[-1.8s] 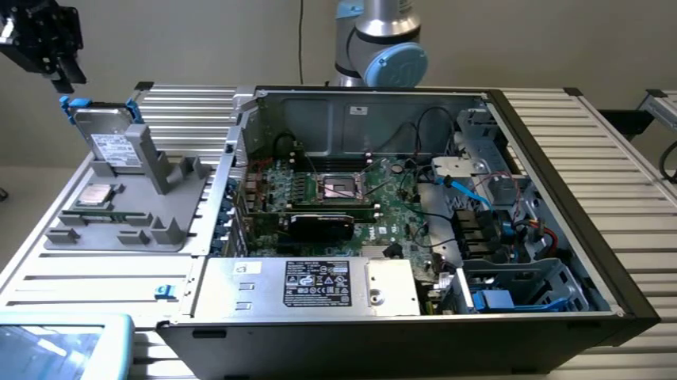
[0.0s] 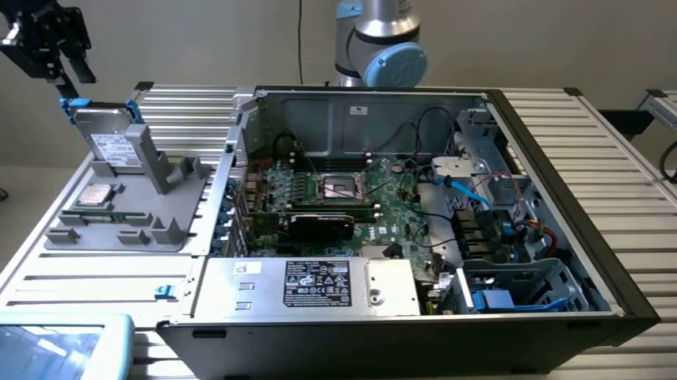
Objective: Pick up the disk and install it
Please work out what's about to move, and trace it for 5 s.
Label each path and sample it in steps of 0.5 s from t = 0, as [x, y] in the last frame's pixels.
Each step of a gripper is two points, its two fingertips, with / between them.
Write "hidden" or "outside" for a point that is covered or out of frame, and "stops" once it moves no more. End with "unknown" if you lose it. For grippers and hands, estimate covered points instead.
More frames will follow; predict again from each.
gripper: [75, 103]/[90, 89] [76, 104]/[90, 89] [77, 108]/[91, 94] [78, 113]/[92, 99] [79, 117]/[93, 103] [81, 121]/[95, 107] [82, 125]/[96, 110] [84, 128]/[97, 113] stops

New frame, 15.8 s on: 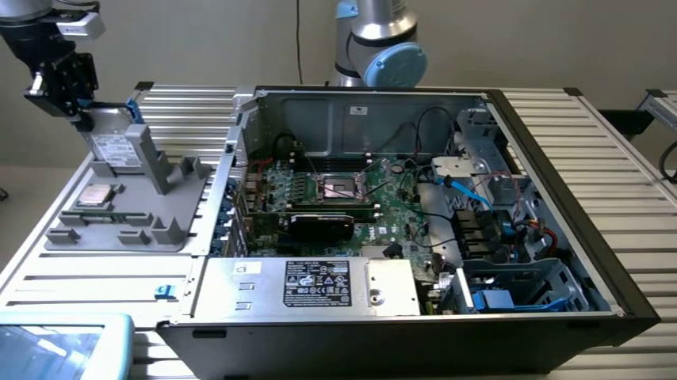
hard disk in blue caddy: [112, 138] [111, 136] [110, 133] [108, 128] [105, 123] [103, 117] [100, 109] [97, 102] [95, 96] [93, 84] [95, 75]
gripper: [90, 135]/[98, 125] [89, 133]/[97, 123] [88, 129]/[96, 119] [85, 124]/[93, 115] [82, 119]/[90, 109] [77, 111]/[86, 101] [71, 101]/[80, 91] [70, 100]/[80, 90] [64, 89]/[73, 80] [58, 75]/[68, 66] [62, 63]/[73, 54]

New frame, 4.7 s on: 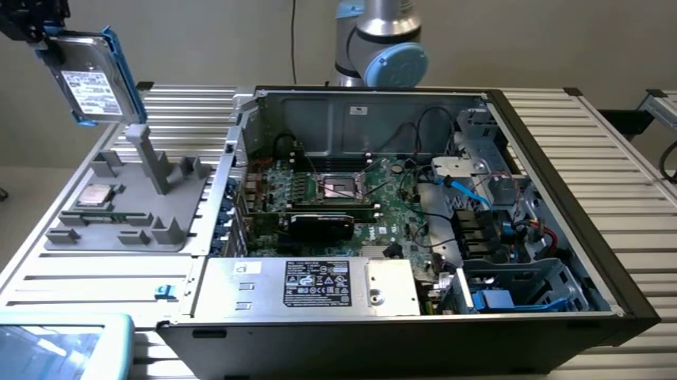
hard disk in blue caddy: [92, 79] [97, 72] [101, 65] [106, 58] [117, 55] [127, 50] [136, 44] [141, 43] [146, 42] [154, 40] [164, 36]
gripper: [59, 70]/[69, 61] [65, 57]/[75, 48] [68, 46]/[78, 38] [70, 46]/[80, 37] [84, 44]/[94, 36] [93, 37]/[103, 29] [101, 30]/[110, 22] [109, 26]/[118, 18] [110, 26]/[119, 18] [118, 26]/[127, 18] [127, 20]/[136, 12]

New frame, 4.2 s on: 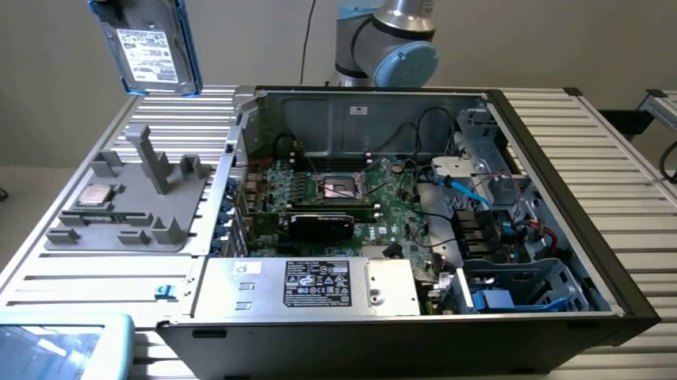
hard disk in blue caddy: [148, 42] [158, 38] [167, 35] [177, 31] [188, 27] [199, 23] [207, 21] [214, 18] [222, 20] [233, 22] [245, 25]
gripper: [112, 26]/[121, 18] [122, 24]/[131, 16] [130, 17]/[139, 9] [140, 12]/[149, 4] [151, 6]/outside [162, 1]/outside outside outside outside outside outside

